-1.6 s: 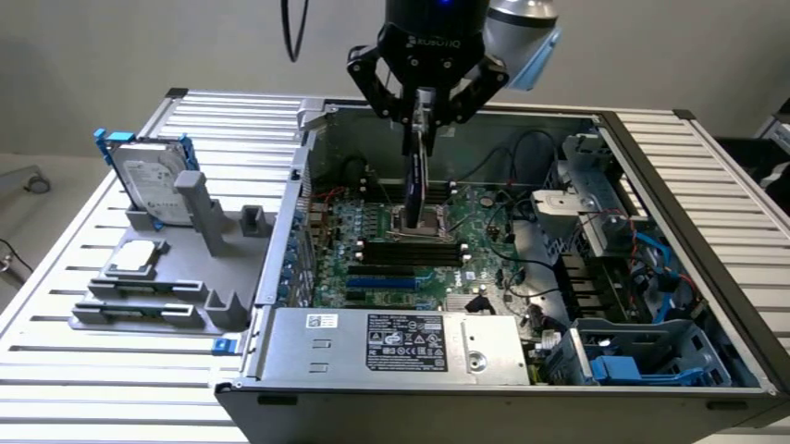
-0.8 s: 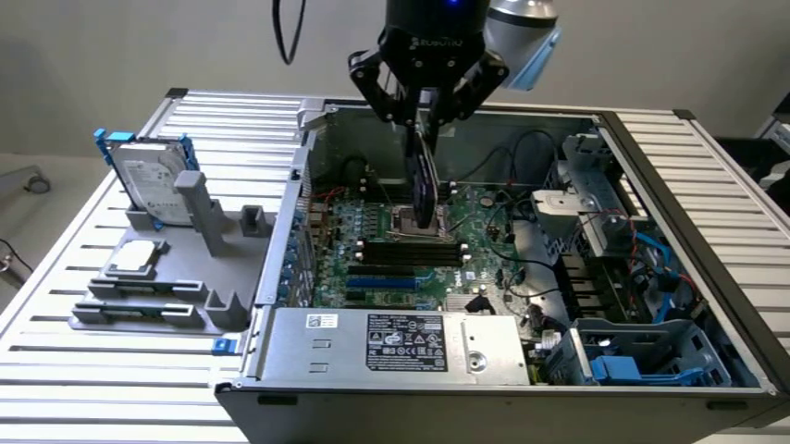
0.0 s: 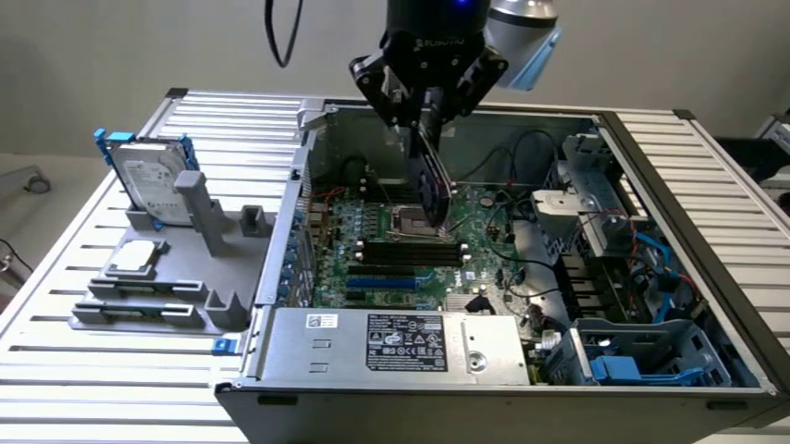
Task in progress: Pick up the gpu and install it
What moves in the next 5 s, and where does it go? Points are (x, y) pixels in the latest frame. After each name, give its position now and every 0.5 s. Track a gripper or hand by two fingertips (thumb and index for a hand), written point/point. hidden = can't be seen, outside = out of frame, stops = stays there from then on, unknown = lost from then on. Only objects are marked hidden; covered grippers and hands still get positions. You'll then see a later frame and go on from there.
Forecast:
graphics card with black cooler: (423, 164) (423, 162) (421, 161) (420, 160) (418, 159) (416, 158) (414, 158) (413, 159) (411, 159) (409, 163) (407, 168)
human hand: outside outside (195, 6)/(213, 23) (359, 4)/(374, 17) (523, 3)/(536, 11) (686, 1)/(697, 5) outside outside outside outside outside
gripper: (426, 148)/(410, 151) (427, 147)/(412, 151) (427, 147)/(413, 151) (428, 146)/(414, 152) (427, 146)/(415, 152) (426, 147)/(414, 154) (424, 149)/(414, 157) (422, 151)/(413, 159) (421, 153)/(413, 162) (419, 156)/(412, 165) (417, 160)/(412, 170)

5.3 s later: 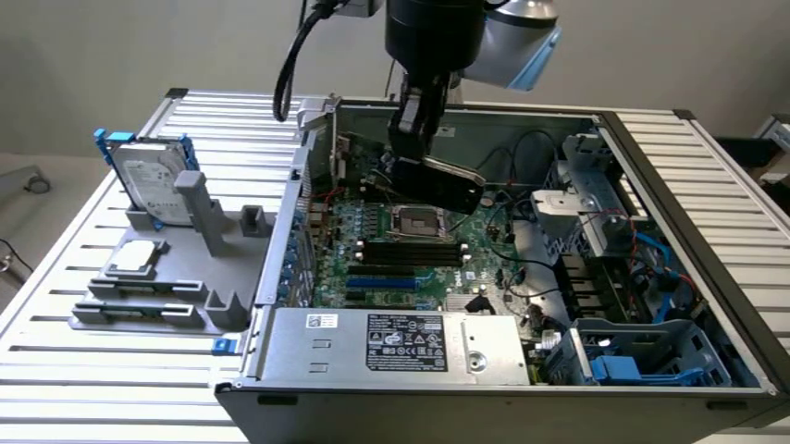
graphics card with black cooler: (406, 171) (405, 176) (404, 180) (403, 185) (402, 191) (402, 198) (400, 205) (399, 211) (397, 216) (394, 220) (391, 224)
gripper: (416, 162)/(412, 172) (414, 166)/(411, 176) (412, 170)/(411, 181) (411, 174)/(411, 185) (410, 180)/(410, 191) (409, 187)/(410, 198) (408, 193)/(409, 204) (407, 199)/(408, 211) (405, 204)/(406, 216) (402, 209)/(404, 220) (393, 213)/(395, 224)

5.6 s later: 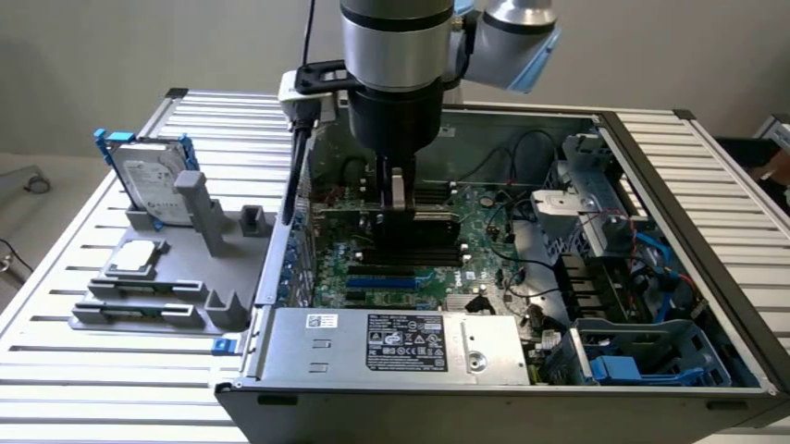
graphics card with black cooler: (388, 229) (389, 233) (389, 237) (389, 239) (389, 242) (388, 245) (387, 248) (386, 250) (384, 252) stops
gripper: (393, 217)/(394, 229) (395, 220)/(396, 232) (395, 223)/(396, 234) (395, 227)/(396, 239) (394, 230)/(395, 241) (394, 234)/(394, 245) (393, 236)/(394, 248) (392, 241)/(393, 252) stops

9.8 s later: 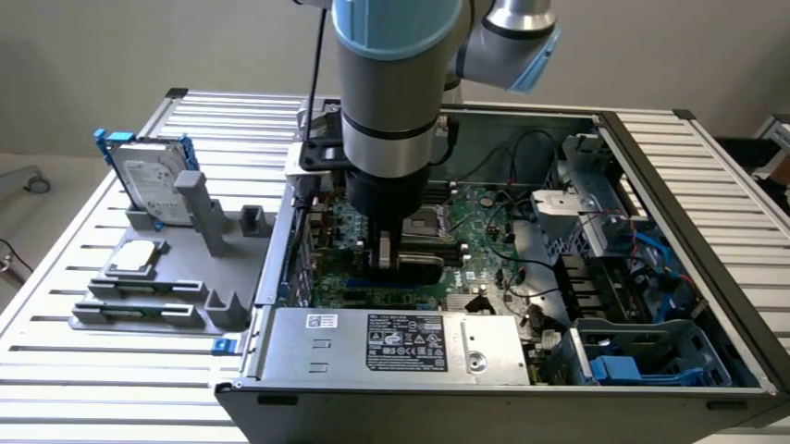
gripper: (383, 257)/(383, 268) (382, 257)/(382, 268) (380, 257)/(380, 269) (379, 258)/(379, 270) (380, 259)/(380, 270) (381, 260)/(381, 271) (381, 258)/(381, 272) (381, 250)/(381, 277) (382, 238)/(382, 268) (382, 225)/(382, 256) (382, 219)/(383, 250)

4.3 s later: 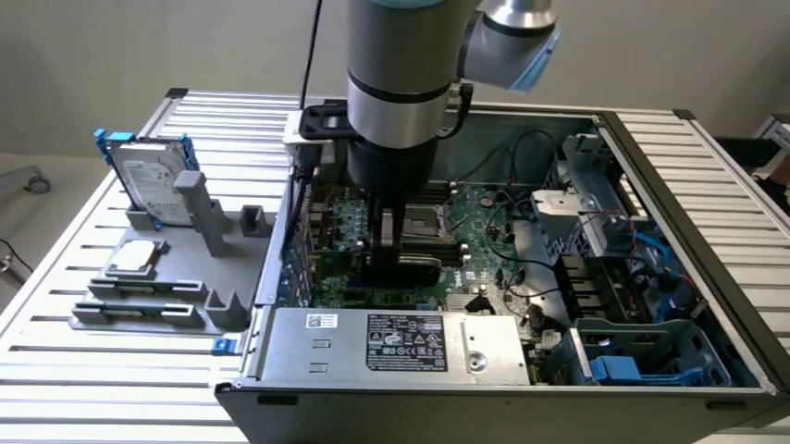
gripper: (382, 230)/(382, 261) (382, 219)/(382, 250) (382, 219)/(383, 250) (382, 219)/(383, 250) (382, 219)/(383, 250) (384, 220)/(384, 251) (385, 227)/(385, 246) (385, 238)/(385, 239) (381, 240)/(381, 241) stops

